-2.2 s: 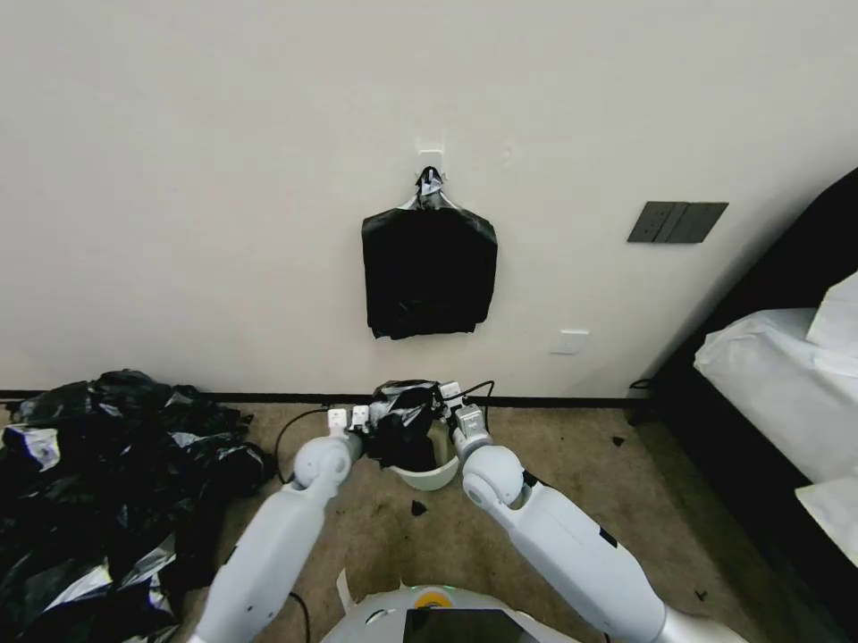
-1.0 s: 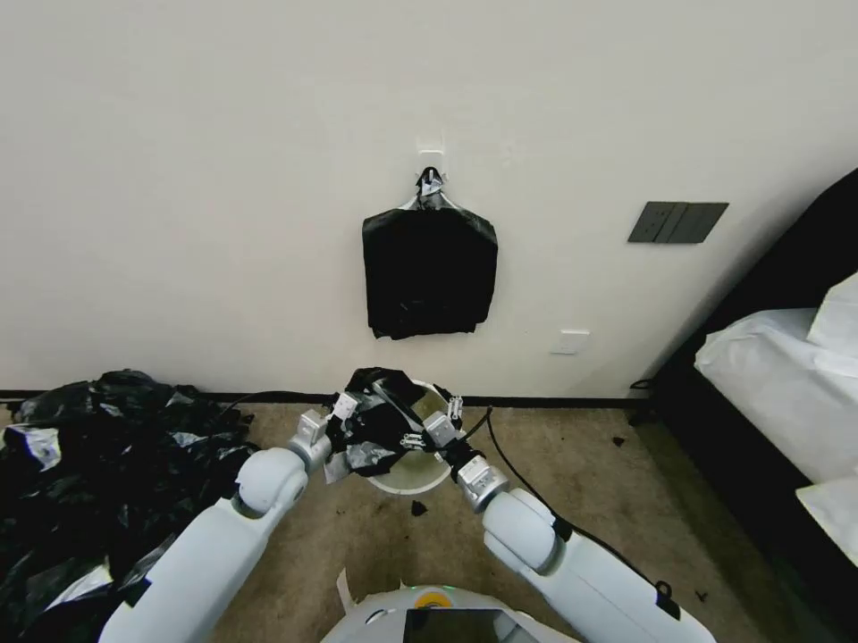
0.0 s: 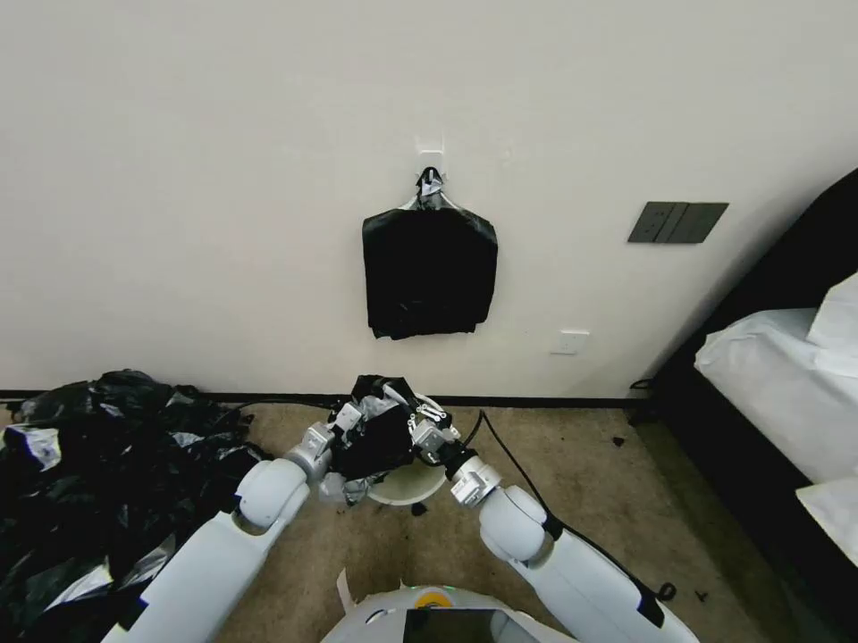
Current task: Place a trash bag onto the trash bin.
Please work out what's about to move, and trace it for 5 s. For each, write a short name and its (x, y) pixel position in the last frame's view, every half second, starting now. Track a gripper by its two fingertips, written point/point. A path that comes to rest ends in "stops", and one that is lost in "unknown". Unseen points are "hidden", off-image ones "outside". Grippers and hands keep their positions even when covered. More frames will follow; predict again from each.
black trash bag: (371, 437) (385, 431) (393, 420) (383, 410) (379, 403) (378, 402) (378, 400) (383, 392) (388, 396) (391, 399) (391, 405)
white trash bin: (405, 445) (398, 448) (389, 441) (382, 425) (378, 419) (372, 418) (369, 417) (376, 410) (384, 414) stops
robot's left gripper: (372, 404)/(373, 405) (378, 408)/(379, 408) (369, 392)/(369, 392) (356, 374)/(357, 375) (352, 373)/(353, 374) (341, 370)/(341, 371) (342, 375)/(342, 376) (340, 368)/(340, 368) (353, 379)/(353, 379) stops
robot's right gripper: (401, 393)/(400, 395) (435, 384)/(435, 384) (457, 406)/(456, 406) (437, 435)/(437, 435) (457, 396)/(439, 408) (473, 376)/(442, 400) (468, 384)/(439, 389) (450, 376)/(415, 389) (409, 399)/(389, 441) (393, 419)/(386, 438) (392, 449)/(392, 449)

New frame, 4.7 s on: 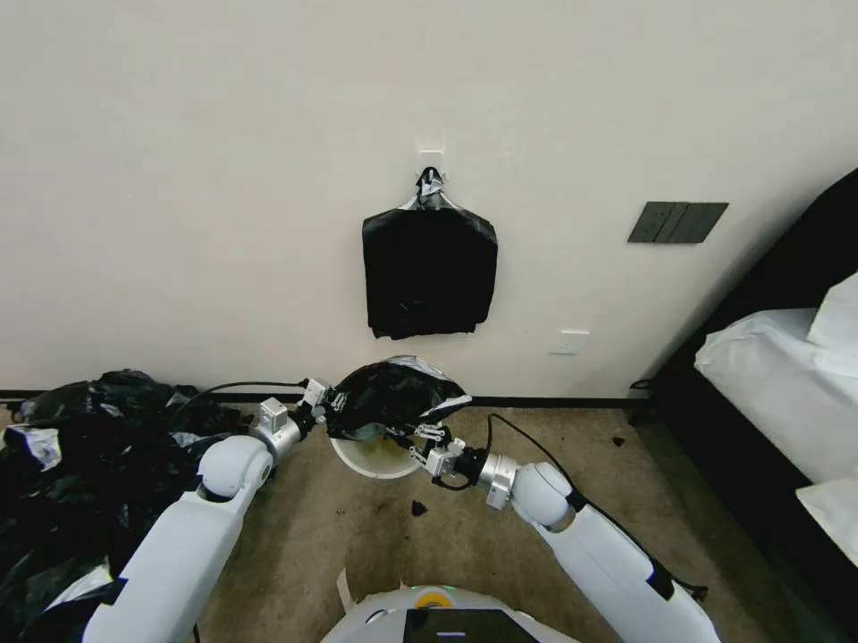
black trash bag: (391, 399) (390, 408) (389, 413) (391, 404) (392, 399) (387, 401) (392, 400) (426, 417) (430, 419) (431, 424) (431, 428)
white trash bin: (387, 417) (388, 413) (389, 409) (390, 403) (391, 398) (387, 397) (392, 398) (425, 411) (428, 411) (429, 415) (429, 419)
robot's left gripper: (356, 380)/(357, 381) (354, 377)/(355, 377) (356, 371)/(356, 371) (354, 368)/(354, 368) (351, 362)/(351, 363) (348, 362)/(348, 362) (346, 362)/(346, 362) (384, 387)/(384, 387) (382, 385)/(382, 385) (386, 389)/(387, 389) (386, 394)/(386, 394)
robot's right gripper: (392, 426)/(390, 435) (392, 465)/(392, 465) (388, 497)/(388, 497) (421, 449)/(421, 449) (426, 453)/(426, 453) (428, 448)/(422, 468) (468, 409)/(454, 459) (417, 388)/(399, 395) (430, 394)/(429, 394) (416, 414)/(416, 414) (440, 399)/(440, 399)

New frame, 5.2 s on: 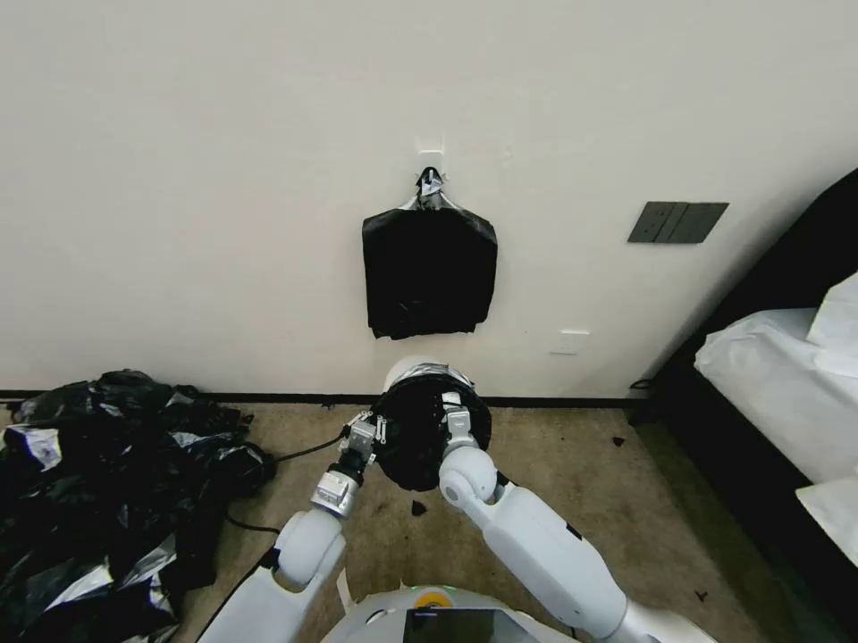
black trash bag: (430, 429) (440, 438) (437, 437) (430, 432) (416, 419) (406, 410) (391, 398) (381, 409) (398, 408) (421, 403) (436, 403)
white trash bin: (428, 419) (436, 421) (434, 419) (428, 414) (415, 405) (406, 403) (391, 395) (382, 407) (398, 413) (419, 416) (433, 419)
robot's left gripper: (386, 393)/(387, 394) (396, 398)/(397, 398) (391, 394)/(392, 394) (386, 392)/(387, 392) (371, 376)/(371, 376) (362, 376)/(362, 376) (344, 374)/(344, 374) (331, 398)/(332, 398) (362, 443)/(362, 443) (371, 441)/(379, 438) (351, 423)/(380, 413)
robot's right gripper: (446, 397)/(446, 397) (446, 397)/(446, 397) (455, 399)/(455, 399) (430, 399)/(429, 399) (421, 417)/(421, 417) (413, 403)/(404, 406) (431, 392)/(397, 409) (471, 401)/(428, 418) (465, 388)/(419, 405) (462, 394)/(416, 410) (462, 399)/(415, 414)

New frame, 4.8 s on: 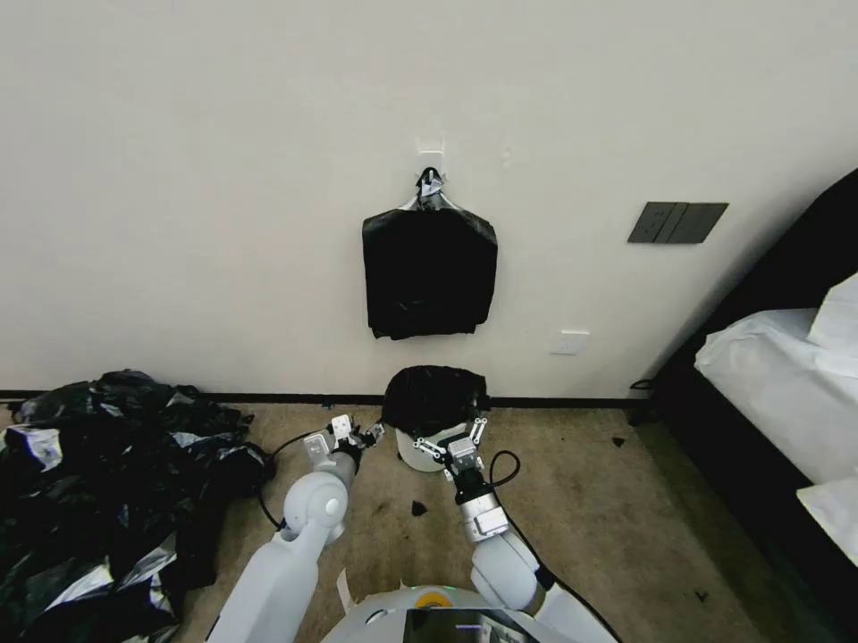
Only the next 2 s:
robot's left gripper: (363, 428)/(382, 421) (336, 416)/(372, 405) (278, 374)/(327, 373) (273, 388)/(325, 387) unknown
robot's right gripper: (462, 396)/(415, 412) (464, 399)/(418, 414) (527, 377)/(478, 384) (547, 386)/(495, 390) unknown

